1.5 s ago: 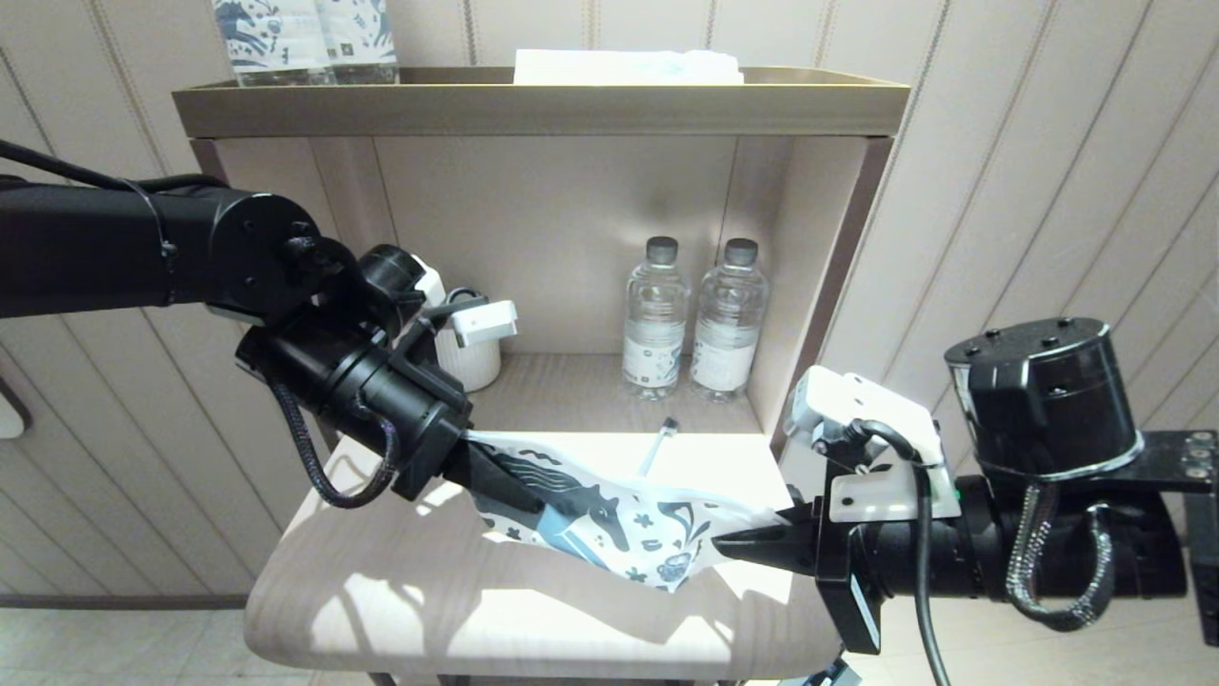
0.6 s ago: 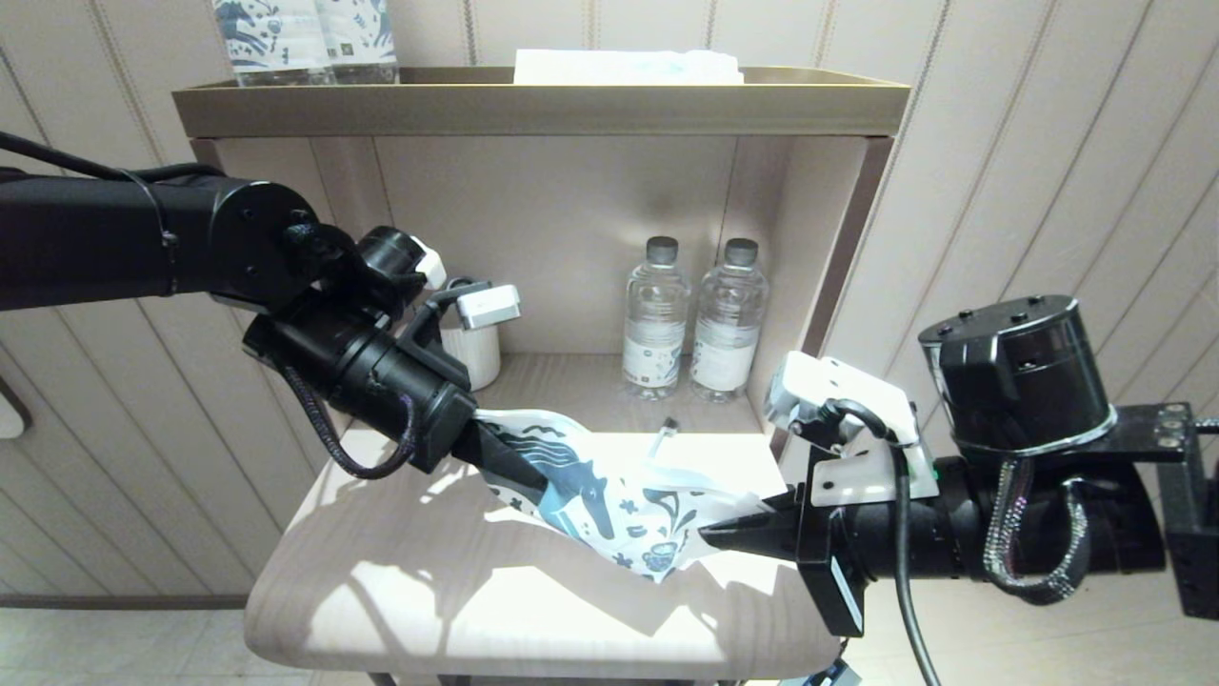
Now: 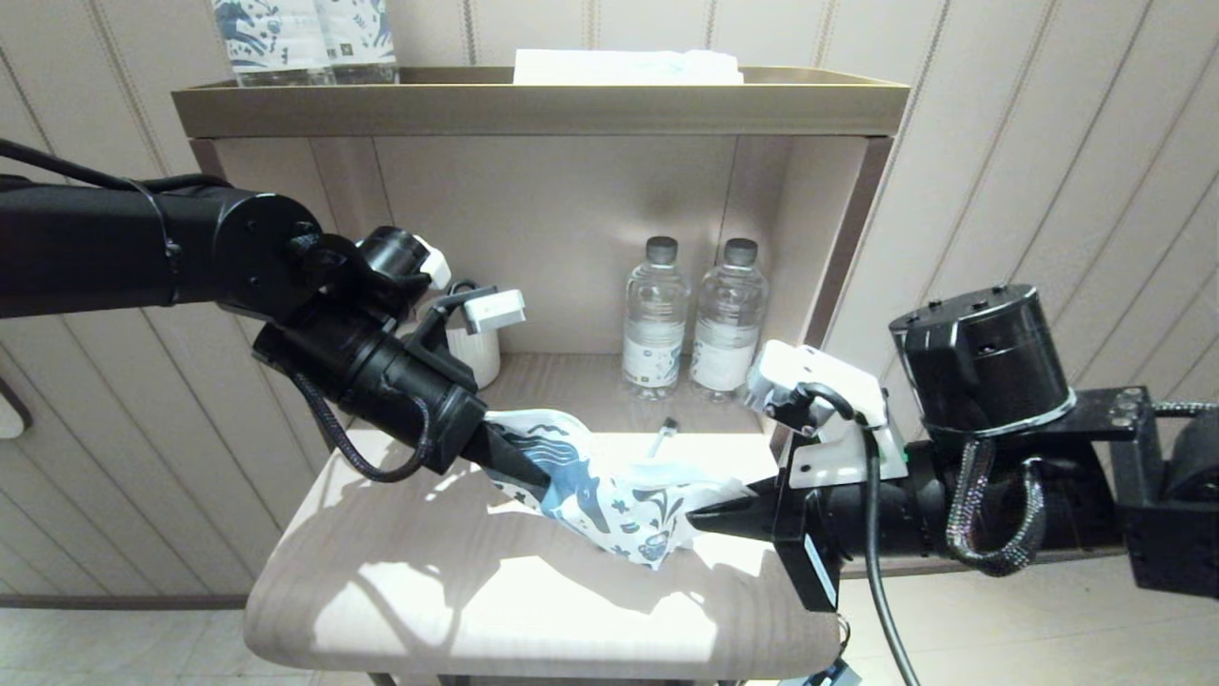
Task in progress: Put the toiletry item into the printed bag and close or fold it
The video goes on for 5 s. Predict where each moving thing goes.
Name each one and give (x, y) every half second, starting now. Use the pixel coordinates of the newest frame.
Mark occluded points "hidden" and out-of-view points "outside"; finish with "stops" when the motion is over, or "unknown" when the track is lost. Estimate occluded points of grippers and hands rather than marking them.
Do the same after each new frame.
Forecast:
blue and white printed bag: (609, 490) (609, 490) (609, 491) (610, 491) (611, 490) (612, 489) (613, 488) (610, 488) (592, 478) (514, 446) (505, 450)
robot's left gripper: (515, 464) (515, 464) (516, 464) (516, 464) (514, 466) (510, 464) (509, 466) (508, 469) (491, 462) (422, 447) (407, 456)
robot's right gripper: (722, 510) (717, 513) (720, 514) (720, 516) (723, 512) (730, 512) (732, 512) (734, 520) (757, 514) (797, 487) (739, 510)

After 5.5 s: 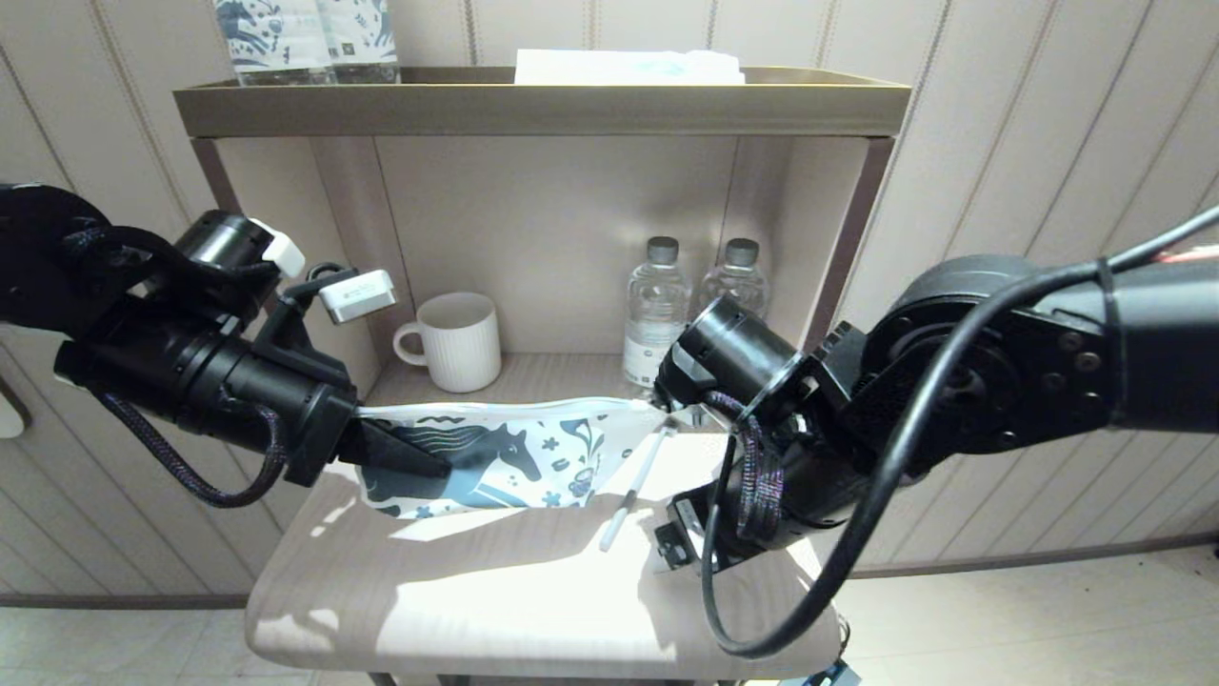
blue and white printed bag: (501, 455) (503, 457) (505, 457) (508, 457) (511, 457) (511, 459) (524, 460) (544, 460) (565, 461) (585, 454) (581, 455)
small white toiletry tube: hidden hidden hidden hidden hidden hidden hidden hidden (787, 389) (797, 500) (764, 530)
robot's left gripper: (409, 459) (411, 462) (414, 463) (417, 462) (419, 462) (419, 463) (419, 465) (434, 457) (487, 458) (515, 442) (511, 447)
robot's right gripper: (722, 534) (720, 518) (718, 508) (716, 514) (721, 516) (718, 522) (711, 530) (753, 468) (831, 385) (843, 501) (799, 525)

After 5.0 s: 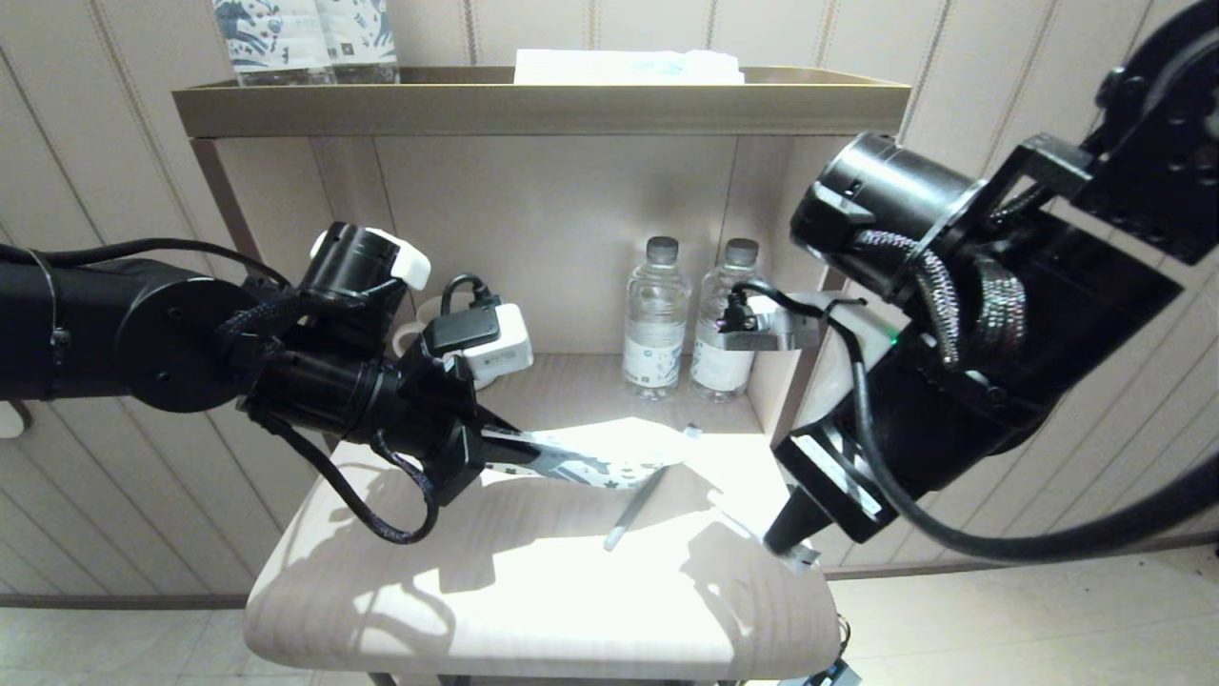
blue and white printed bag: (581, 455) (586, 473) (588, 480) (591, 483) stops
gray toothbrush: (648, 488) (649, 490) (657, 495) (662, 499) (665, 502) stops
small white toiletry tube: (764, 530) (723, 519) (707, 513) (712, 513) (722, 518) (725, 521) (729, 523) (729, 524) (731, 519) (732, 514) (711, 512)
robot's left gripper: (511, 447) (503, 472) (505, 480) (507, 483) (507, 485) (508, 486) (510, 486) (510, 489) stops
robot's right gripper: (799, 525) (750, 518) (729, 507) (752, 508) (738, 520) (725, 519) (751, 518) (745, 523) (735, 520) (765, 508) (734, 509)

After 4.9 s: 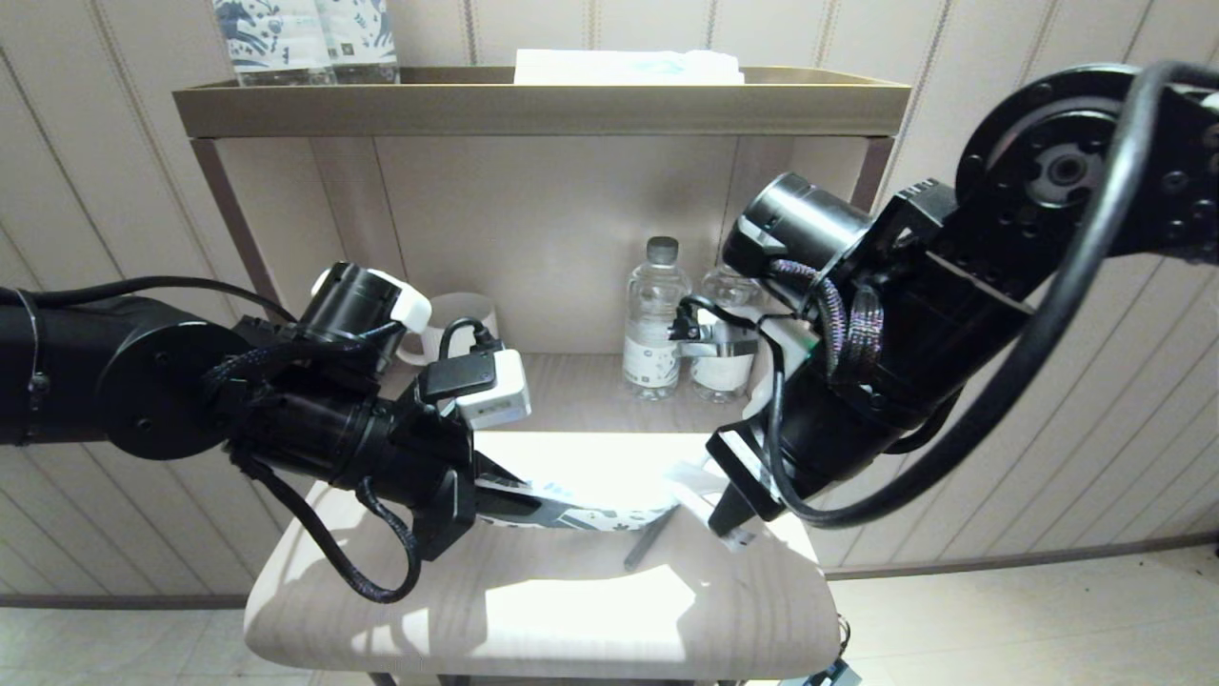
blue and white printed bag: (594, 490) (596, 490) (604, 450) (616, 450) (629, 451) (629, 455) stops
small white toiletry tube: (710, 511) (712, 521) (760, 534) (780, 543) (761, 522) (739, 507) (741, 510) (743, 517) (731, 514) (749, 524) (750, 522)
robot's left gripper: (510, 496) (512, 498) (531, 444) (536, 441) (547, 447) (547, 454) (549, 462) stops
robot's right gripper: (737, 509) (737, 516) (797, 531) (814, 542) (792, 518) (766, 505) (765, 502) (779, 519) (760, 512) (768, 519) (781, 523)

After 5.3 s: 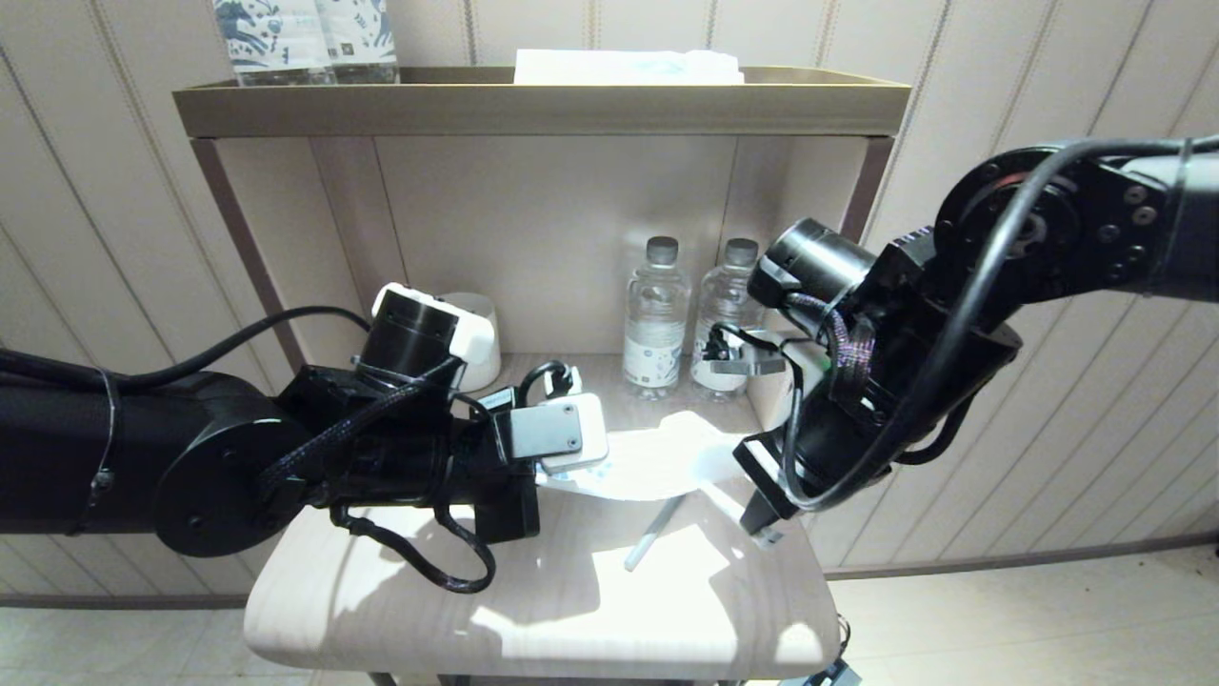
small white toiletry tube: (739, 514) (737, 511) (739, 514) (757, 532) (764, 541) (760, 530) (750, 520) (750, 520) (746, 514) stops
robot's left gripper: (553, 467) (554, 472) (555, 474) (556, 476) (556, 476) (556, 479) (557, 484) stops
robot's right gripper: (768, 510) (765, 508) (768, 511) (787, 530) (794, 539) (787, 529) (777, 518) (778, 518) (778, 517) (766, 507) (768, 519)

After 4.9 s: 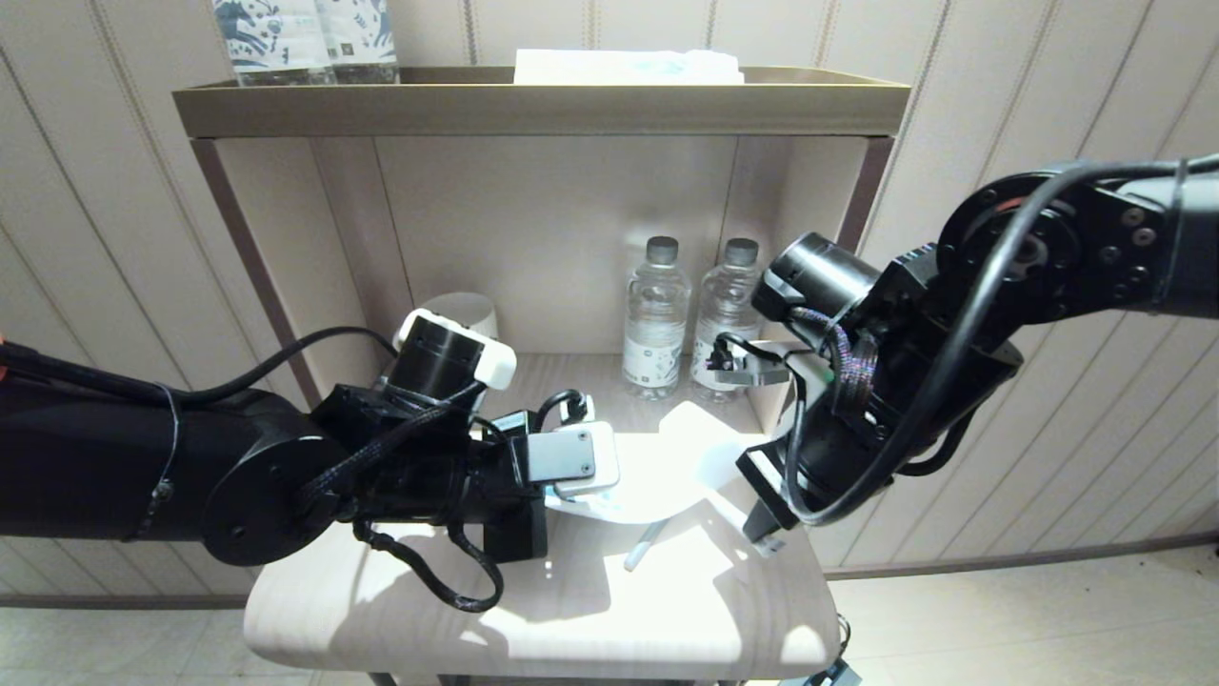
blue and white printed bag: (636, 475) (636, 473) (636, 471) (633, 472) (630, 475) (629, 478) (625, 476) (622, 475) (615, 477) (610, 477) (621, 463)
small white toiletry tube: (743, 522) (730, 515) (722, 517) (709, 518) (692, 506) (680, 499) (682, 488) (684, 478) (684, 476) hidden hidden
robot's left gripper: (559, 490) (559, 493) (561, 497) (563, 502) (566, 506) (566, 506) (565, 507) (567, 507) (572, 513) (570, 514) (567, 485)
robot's right gripper: (769, 520) (757, 512) (751, 510) (737, 515) (717, 505) (706, 496) (714, 487) (712, 472) (702, 462) (702, 458) (723, 440)

